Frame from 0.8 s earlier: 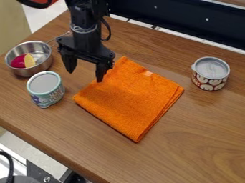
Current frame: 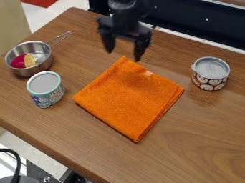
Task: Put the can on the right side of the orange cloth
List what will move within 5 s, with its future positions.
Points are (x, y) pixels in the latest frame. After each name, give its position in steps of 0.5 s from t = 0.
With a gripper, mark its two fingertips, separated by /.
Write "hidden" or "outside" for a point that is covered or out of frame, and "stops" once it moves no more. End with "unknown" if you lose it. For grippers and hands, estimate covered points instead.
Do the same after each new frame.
mushroom can with grey lid: (210, 74) (210, 74) (210, 74) (210, 74) (210, 74) (210, 74) (211, 80) (203, 91) (195, 103) (186, 116) (173, 132)
black robot gripper: (110, 53)/(137, 61) (156, 43)/(184, 51) (188, 44)/(217, 53) (205, 45)/(232, 55) (209, 48)/(236, 58) (205, 53)/(234, 60) (205, 67)/(234, 76) (196, 78)/(224, 90) (188, 89)/(216, 104) (181, 100)/(209, 117) (170, 114)/(198, 133)

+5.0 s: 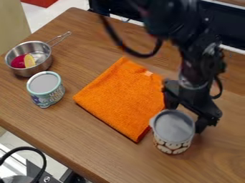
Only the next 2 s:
mushroom can with grey lid: (173, 132) (169, 145) (168, 148) stops
black robot gripper: (170, 114)/(198, 133) (166, 126)/(195, 147) (172, 117)/(203, 138) (166, 85)/(194, 103) (162, 66)/(189, 82)

